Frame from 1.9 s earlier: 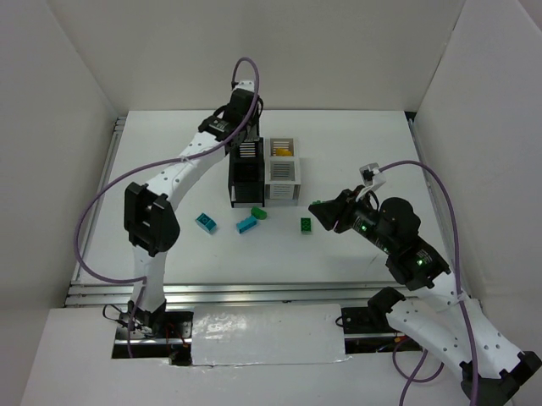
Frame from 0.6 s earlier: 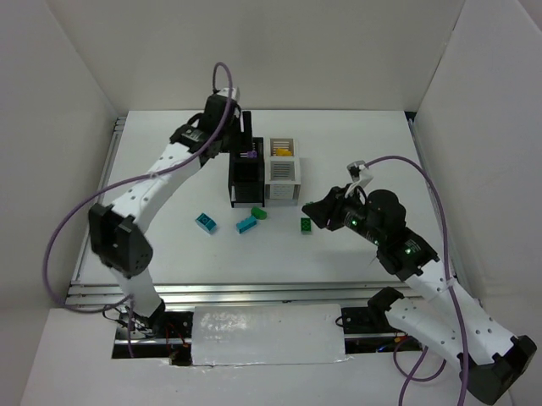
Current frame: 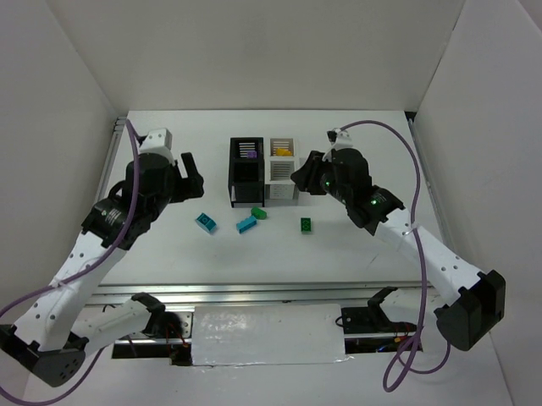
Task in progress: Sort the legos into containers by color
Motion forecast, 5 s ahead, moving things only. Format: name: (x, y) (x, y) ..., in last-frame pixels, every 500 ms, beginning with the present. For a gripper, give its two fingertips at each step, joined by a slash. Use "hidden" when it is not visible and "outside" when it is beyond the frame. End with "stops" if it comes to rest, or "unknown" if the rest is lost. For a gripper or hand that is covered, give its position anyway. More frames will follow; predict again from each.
robot's left gripper: (172, 181)/(201, 178) (163, 199)/(193, 195) (162, 199)/(191, 195) (154, 198)/(186, 192) (153, 198)/(185, 192) (155, 199)/(186, 192) stops
robot's right gripper: (293, 175)/(303, 176) (286, 179)/(295, 179) (290, 176)/(299, 176) (292, 165)/(302, 165) (287, 164)/(297, 165) (281, 162)/(291, 162) (277, 168)/(290, 168) (275, 164)/(297, 165) (301, 203)/(322, 205) (300, 221)/(318, 222) (299, 226)/(309, 226)

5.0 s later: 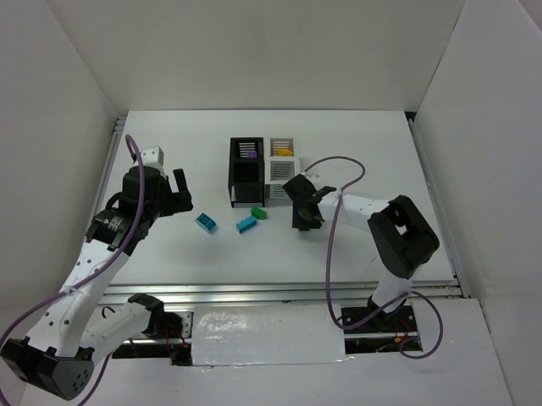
green lego brick: (305, 225) hidden hidden (280, 177) stops
robot's left gripper: (158, 199)/(189, 195) (158, 199)/(189, 195) (158, 199)/(189, 194) (159, 198)/(190, 194) (162, 199)/(193, 195) (164, 199)/(195, 195) (166, 199)/(196, 196) (167, 199)/(197, 197) stops
robot's right gripper: (299, 226)/(309, 226) (282, 202)/(292, 202) (273, 167)/(283, 167) (272, 168)/(290, 168) (258, 190)/(276, 187) (256, 210)/(268, 208) (257, 215)/(269, 212) (255, 216)/(269, 212) (255, 218)/(270, 211) (254, 221)/(266, 214) (252, 218)/(260, 213)

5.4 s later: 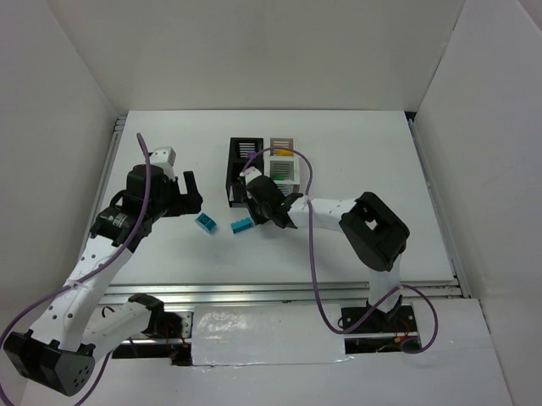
rounded green lego piece: hidden hidden hidden (260, 180) (281, 173) hidden (285, 176) stops
long teal lego brick: (241, 225) (241, 225) (241, 225) (241, 225) (241, 225) (241, 225) (241, 225) (241, 227) (241, 228) (243, 231) (248, 237)
robot's left gripper: (171, 200)/(201, 198) (171, 200)/(201, 198) (171, 199)/(200, 198) (171, 199)/(200, 198) (170, 199)/(200, 198) (170, 199)/(200, 198) (164, 199)/(194, 196) (151, 201)/(182, 194) stops
robot's right gripper: (253, 216)/(258, 213) (252, 217)/(256, 214) (255, 217)/(259, 214) (262, 185)/(267, 183) (283, 167)/(288, 166) (277, 170)/(292, 167) (239, 202)/(265, 191) (242, 215)/(270, 213) (238, 219)/(263, 224) (244, 222)/(259, 226) (248, 226)/(255, 227)

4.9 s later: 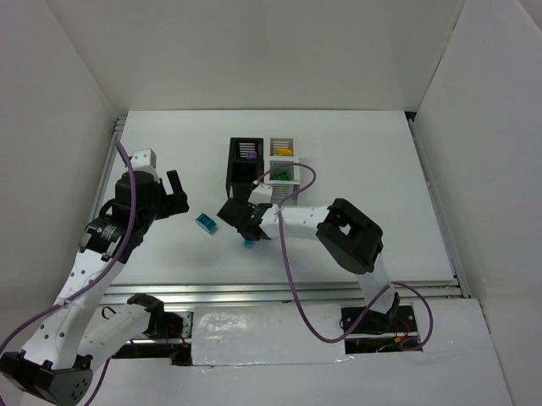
long teal lego brick: (248, 239) (248, 229) (247, 195) (245, 167) (246, 175) hidden (243, 184) stops
rounded teal lego brick: (206, 222) (206, 222) (206, 222) (206, 222) (206, 222) (206, 222) (206, 222) hidden (204, 221) (227, 150) (235, 155)
robot's left gripper: (153, 200)/(184, 195) (153, 200)/(184, 195) (153, 200)/(185, 194) (155, 198)/(186, 193) (156, 198)/(187, 194) (153, 199)/(184, 193) (118, 212)/(148, 194) (132, 205)/(163, 191) (132, 204)/(163, 191) (135, 202)/(166, 190) (142, 200)/(173, 190)
robot's right gripper: (249, 226)/(255, 227) (243, 218)/(250, 218) (241, 154)/(247, 150) (229, 157)/(234, 153) (227, 163)/(234, 157) (219, 170)/(234, 156) (191, 222)/(212, 203) (202, 232)/(217, 219) (206, 228)/(213, 221) (224, 153)/(234, 147) (237, 159)/(245, 153)

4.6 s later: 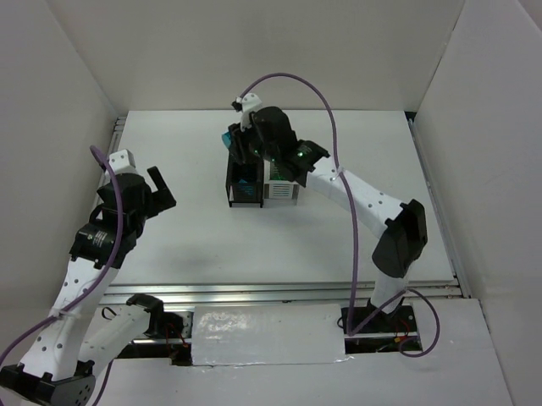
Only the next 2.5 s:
rounded teal lego brick: (229, 141) (235, 157) hidden (242, 178) stops
robot's left gripper: (136, 201)/(167, 189) (142, 200)/(173, 191) (144, 200)/(175, 190) (145, 199)/(176, 190) (143, 191)/(173, 180) (120, 194)/(153, 180)
robot's right gripper: (230, 149)/(239, 144) (238, 161)/(246, 156) (239, 173)/(252, 164) (243, 170)/(267, 157) (321, 154)/(355, 156) (378, 181)/(411, 189)

